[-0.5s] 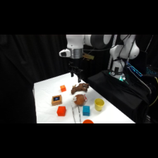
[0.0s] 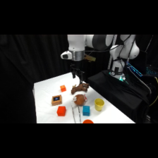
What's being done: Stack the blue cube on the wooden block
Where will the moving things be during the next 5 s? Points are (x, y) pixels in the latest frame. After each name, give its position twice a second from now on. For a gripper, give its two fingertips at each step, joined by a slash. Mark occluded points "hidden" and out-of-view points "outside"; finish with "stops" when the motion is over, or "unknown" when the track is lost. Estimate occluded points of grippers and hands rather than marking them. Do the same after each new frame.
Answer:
black robot gripper: (81, 84)/(74, 78) (84, 91)/(78, 84) (87, 97)/(82, 89) (88, 104)/(84, 96) (89, 109)/(87, 100) (89, 112)/(87, 103) (89, 115)/(88, 106) (87, 116)/(86, 107) (86, 116)/(85, 108) (86, 114)/(86, 109) (86, 112)/(86, 107)

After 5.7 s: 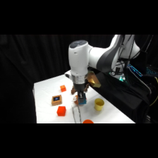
blue cube: (82, 99) (72, 91) (64, 87) (60, 88) (59, 91) (58, 94) (57, 96) (57, 97) stops
black robot gripper: (81, 103)/(81, 98) (70, 94)/(71, 90) (61, 89)/(63, 85) (57, 91)/(59, 87) (57, 93)/(58, 90) (56, 96)/(57, 93) (55, 98)/(57, 94) (55, 99)/(57, 95) (55, 100)/(57, 94) (54, 98)/(57, 90) (53, 95)/(56, 87)

